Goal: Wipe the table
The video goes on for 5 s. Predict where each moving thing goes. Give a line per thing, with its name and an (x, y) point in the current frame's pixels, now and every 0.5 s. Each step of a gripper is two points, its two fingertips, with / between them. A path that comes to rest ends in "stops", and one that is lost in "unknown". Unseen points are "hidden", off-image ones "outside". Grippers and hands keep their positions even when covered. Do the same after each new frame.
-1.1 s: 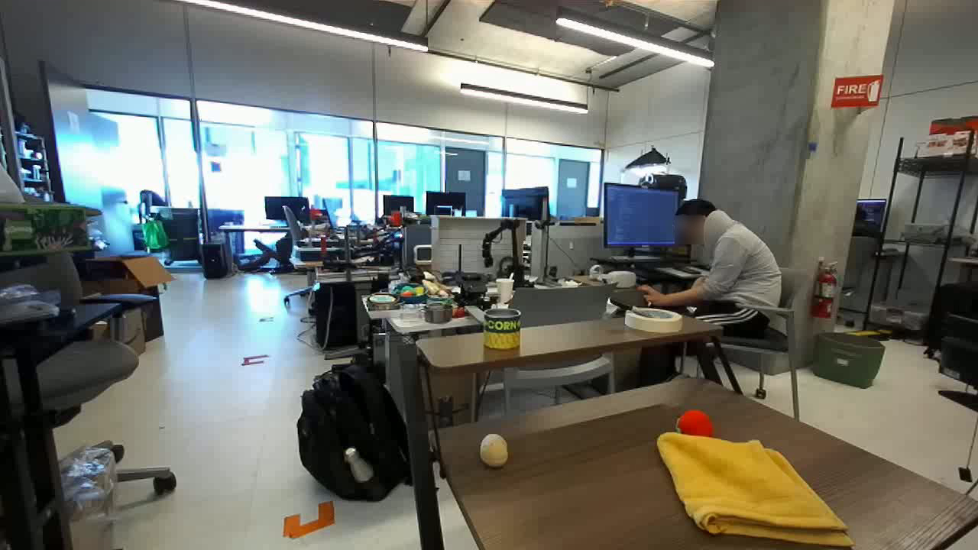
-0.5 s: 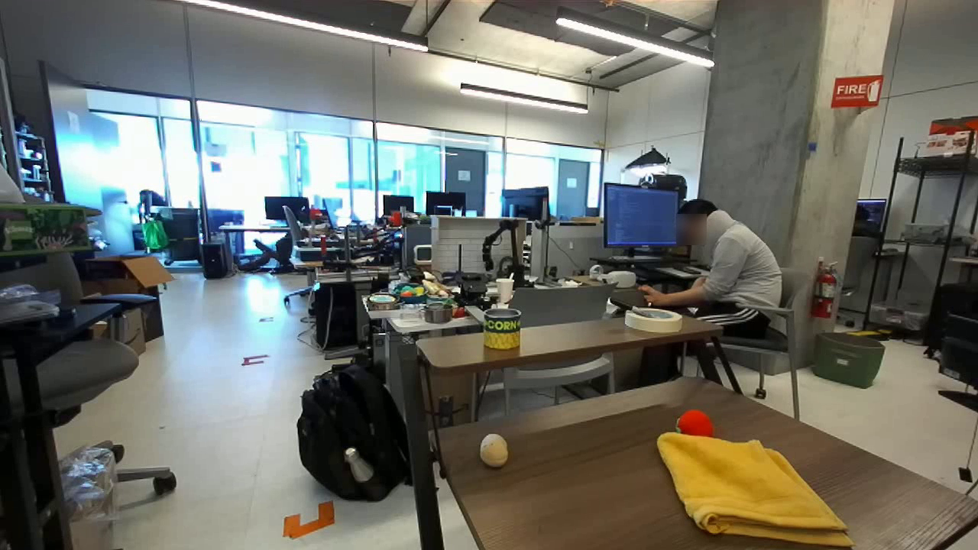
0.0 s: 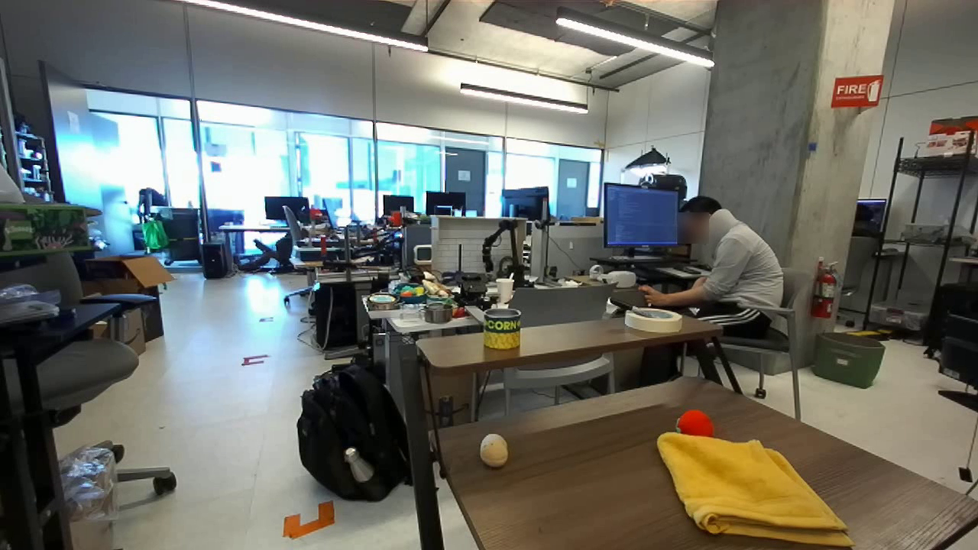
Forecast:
gripper: outside outside outside outside outside outside outside/(965, 253) (972, 312)/(926, 325) (895, 332)/(835, 341) (833, 408)/(769, 420) (803, 417)/(743, 426)

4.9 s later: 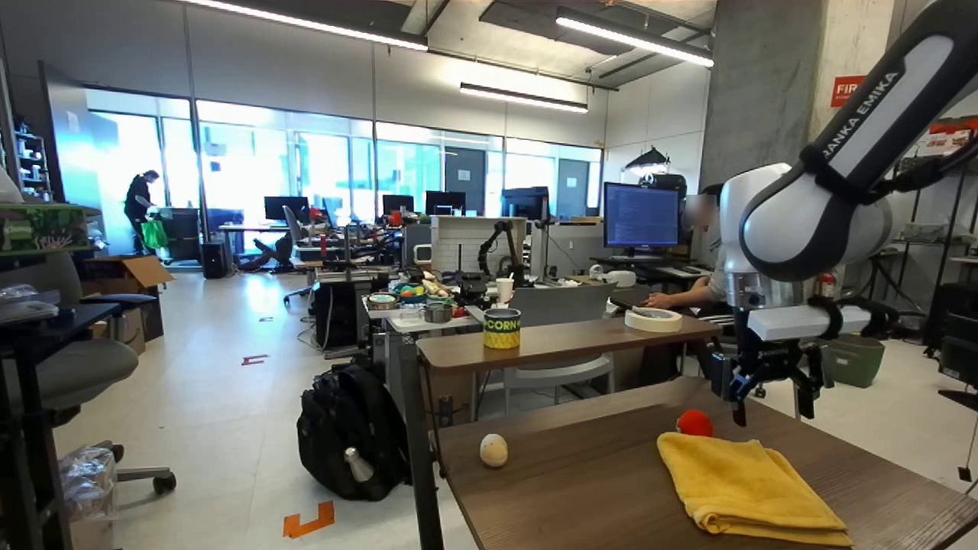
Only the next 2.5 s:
gripper: (805, 416)/(744, 425) (838, 441)/(787, 456) (859, 439)/(811, 456) (807, 415)/(762, 431) (751, 428)/(710, 444) (749, 444)/(708, 461)

